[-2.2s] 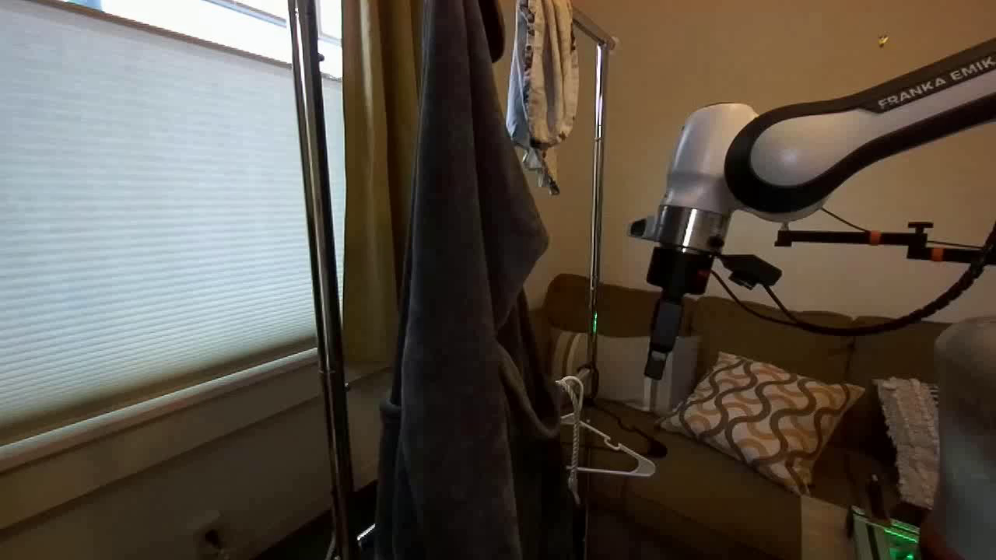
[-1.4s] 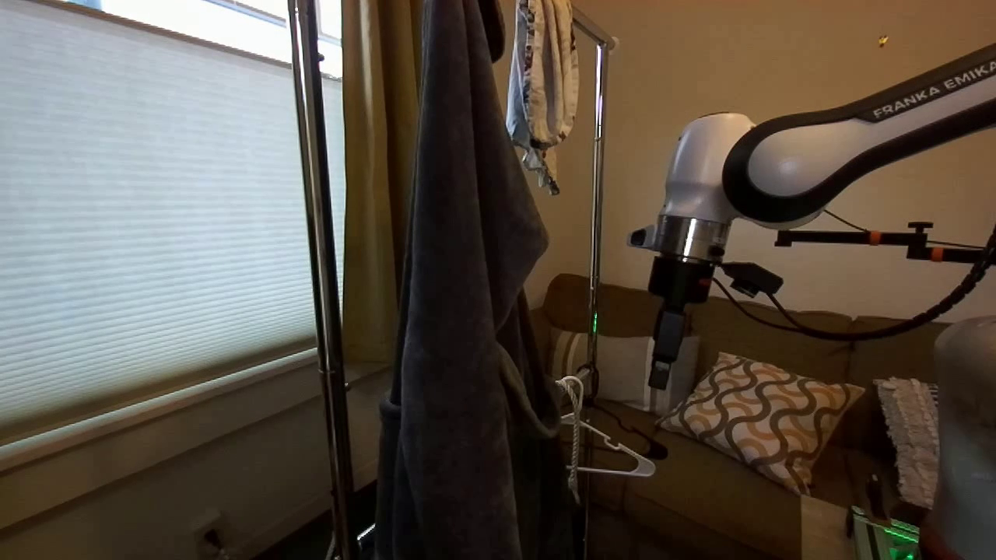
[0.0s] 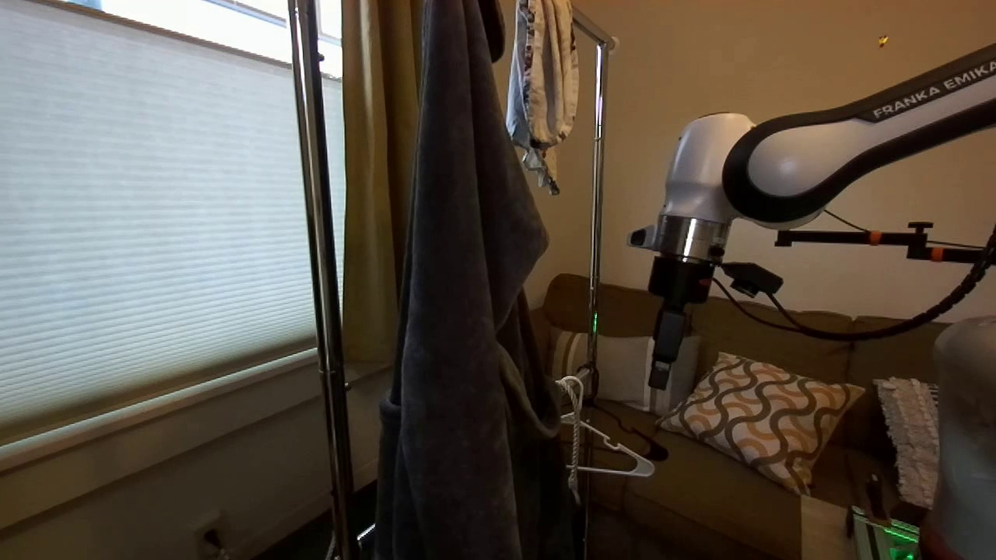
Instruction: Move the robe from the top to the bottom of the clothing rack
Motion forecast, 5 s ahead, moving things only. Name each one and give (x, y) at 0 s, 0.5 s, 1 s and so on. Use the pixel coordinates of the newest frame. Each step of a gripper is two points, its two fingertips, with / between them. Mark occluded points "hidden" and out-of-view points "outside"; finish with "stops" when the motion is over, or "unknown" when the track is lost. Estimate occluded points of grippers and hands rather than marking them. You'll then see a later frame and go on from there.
gripper: (658, 369)/(658, 388) (658, 369)/(658, 388) (633, 331)/(631, 343) (647, 198)/(645, 188) (648, 194)/(646, 183) (648, 194)/(646, 183) (646, 161)/(643, 137) (639, 13)/outside outside outside outside

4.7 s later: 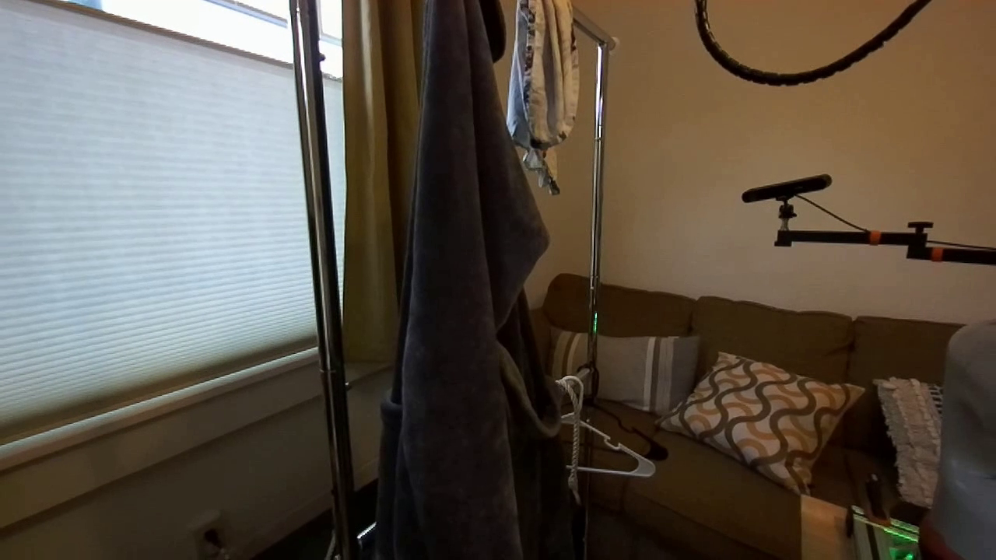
dark gray robe: (472, 303) (472, 303) (472, 303) (503, 303) (535, 302) (558, 301) (566, 290) (610, 277) (712, 284) (766, 312) (740, 329)
gripper: outside outside outside (503, 33)/(432, 9) (528, 21)/(489, 10) (513, 22)/(508, 21) outside outside outside (683, 120)/(677, 119) (668, 197)/(662, 197)

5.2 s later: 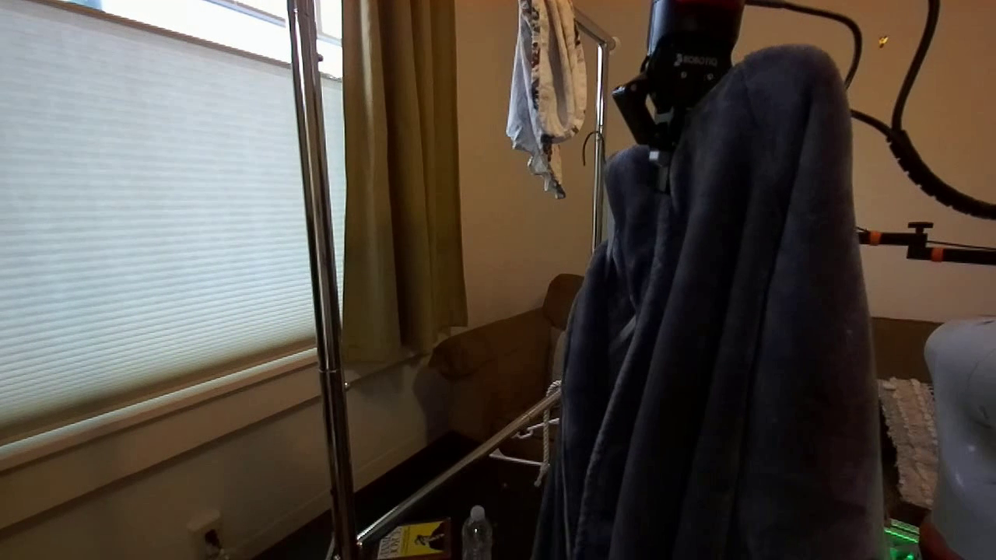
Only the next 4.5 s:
dark gray robe: (724, 333) (691, 403) (671, 477) (601, 493) (542, 519) hidden hidden (453, 534) stops
gripper: (671, 193)/(665, 193) (659, 288)/(653, 289) (666, 435)/(661, 437) (568, 445)/(563, 447) (549, 480)/(544, 482) outside (477, 558)/outside (437, 545)/(431, 546) outside outside

